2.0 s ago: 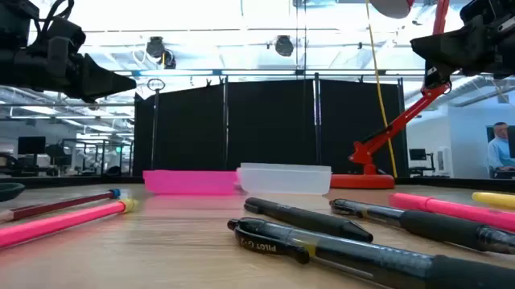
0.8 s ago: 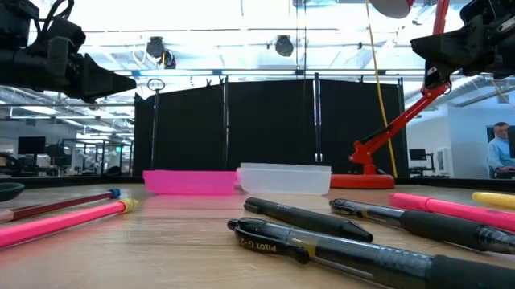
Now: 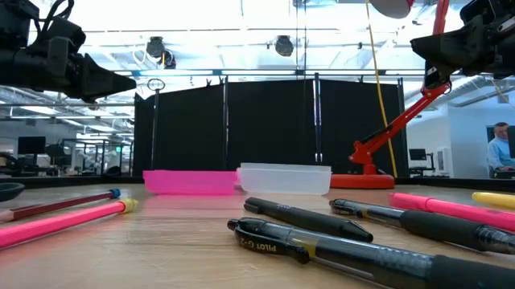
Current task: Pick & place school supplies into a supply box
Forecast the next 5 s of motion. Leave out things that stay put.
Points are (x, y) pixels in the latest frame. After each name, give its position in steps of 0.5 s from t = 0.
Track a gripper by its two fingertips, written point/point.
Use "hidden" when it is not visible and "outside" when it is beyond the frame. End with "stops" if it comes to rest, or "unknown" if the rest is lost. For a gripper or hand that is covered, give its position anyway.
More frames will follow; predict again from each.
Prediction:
robot's left gripper: (137, 84)/(136, 83) (137, 84)/(136, 83) (137, 84)/(136, 83) (137, 84)/(136, 83) (137, 84)/(136, 83) (137, 84)/(136, 83) (137, 84)/(136, 82) (142, 66)/(142, 62) (90, 80)/(95, 78) outside outside

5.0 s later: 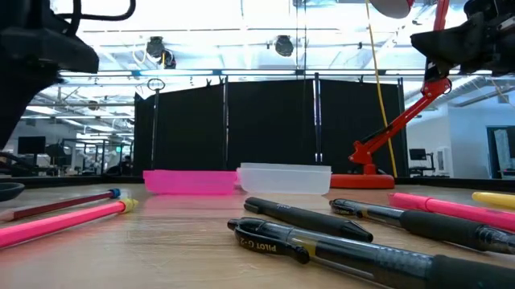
black-handled scissors: (11, 192) (11, 195) (17, 194) (21, 192) (22, 192) (72, 161) (134, 123) (197, 85) (282, 93) (286, 131) (278, 134)
robot's left gripper: outside outside outside/(1, 198) outside/(25, 174) outside/(9, 213) outside (37, 178)/(46, 178) (197, 67)/(200, 65) (301, 91)/(303, 89) (284, 126)/(287, 125) (283, 125)/(286, 124)

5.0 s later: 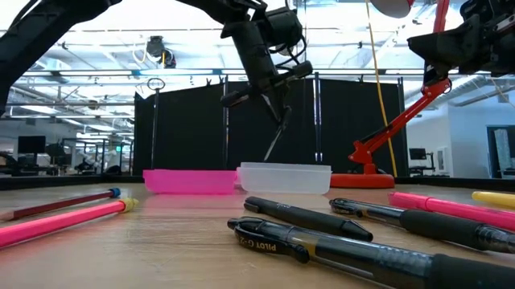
black-handled scissors: (278, 134) (280, 151) (281, 155) (281, 166) hidden hidden hidden hidden hidden hidden hidden
clear supply box with pink lid: (238, 179) (237, 177) (233, 177) (227, 178) stops
robot's left gripper: (283, 125)/(286, 124) (282, 152)/(285, 151) (281, 158)/(285, 157) (278, 169)/(286, 168) (285, 146)/(300, 139) (234, 25)/(235, 24) (186, 31)/(186, 31) (171, 73)/(171, 73) (148, 98)/(148, 98) (148, 70)/(148, 70) (150, 52)/(150, 52)
robot's right gripper: (409, 56)/(409, 56) (409, 57)/(409, 57) (408, 58)/(408, 58) (408, 58)/(408, 58) (408, 58)/(408, 58) (408, 56)/(408, 56) (408, 46)/(408, 46) (407, 49)/(407, 49) (403, 64)/(403, 64) (384, 63)/(384, 63) (440, 86)/(440, 86)

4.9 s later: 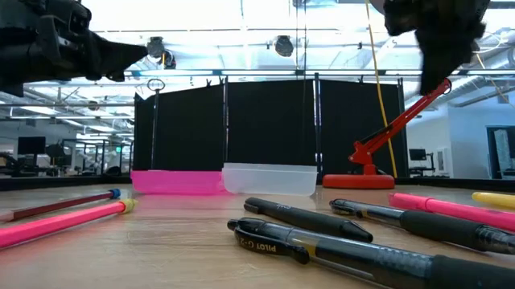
yellow highlighter: (494, 200) (494, 200) (494, 200) (494, 200) (494, 200) (486, 200) (436, 166) (306, 98) (271, 148) (267, 164) hidden
robot's left gripper: (148, 48)/(148, 48) (152, 54)/(152, 54) (152, 60)/(152, 60) (152, 61)/(152, 61) (152, 62)/(152, 62) (153, 71)/(152, 70) stops
robot's right gripper: (425, 89)/(425, 89) (490, 102)/(490, 102) outside outside outside outside (477, 151)/(480, 152) (278, 84)/(280, 86) (262, 148)/(263, 150) (263, 168)/(265, 170) (270, 176)/(275, 179)

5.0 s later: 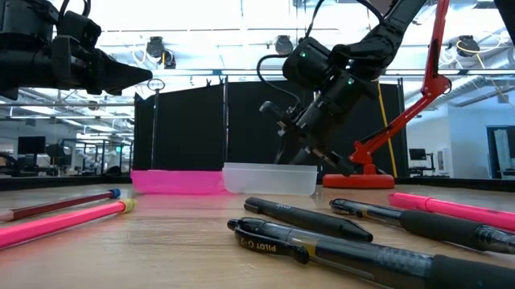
pink highlighter: (454, 210) (454, 210) (454, 210) (454, 210) (454, 210) (454, 210) (454, 210) (454, 210) (454, 210) (442, 210) (392, 189)
robot's right gripper: (270, 176)/(275, 179) (260, 108)/(263, 113) (378, 55)/(378, 55) (508, 142)/(508, 142) (487, 131)/(487, 131) (437, 105)/(437, 105) (432, 133)/(433, 133) (430, 168)/(459, 164) (463, 221)/(489, 213) (474, 258)/(477, 257) (399, 155)/(402, 156)

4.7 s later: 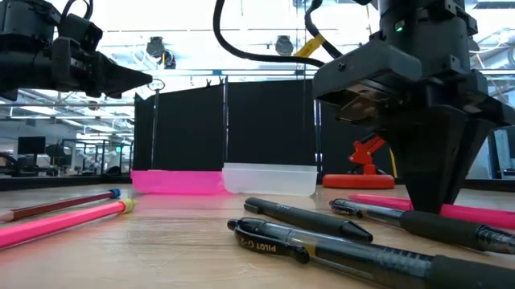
pink highlighter: (435, 210) (363, 175) (291, 140) (254, 150) (257, 157) (257, 157) (269, 162) hidden hidden hidden hidden
clear supply box with pink lid: (224, 179) (224, 179) (224, 179) (224, 179) (224, 179) (224, 179) (224, 179) (229, 179) (236, 180) stops
robot's left gripper: (153, 75)/(153, 75) (153, 76)/(153, 76) (153, 76)/(153, 76) (153, 76)/(153, 76) (153, 76)/(153, 76) (153, 76)/(153, 75) (153, 76)/(153, 75) (153, 76)/(153, 75) (153, 76)/(153, 76) (153, 78)/(153, 77) (156, 86)/(156, 86)
robot's right gripper: (467, 251)/(471, 250) (348, 95)/(351, 97) (268, 101)/(269, 102) (253, 156)/(254, 157) (252, 157)/(254, 158) (255, 158)/(256, 159) (265, 163)/(267, 164) (294, 179)/(296, 179) (289, 180)/(296, 182) (281, 143)/(287, 146) (291, 31)/(294, 35)

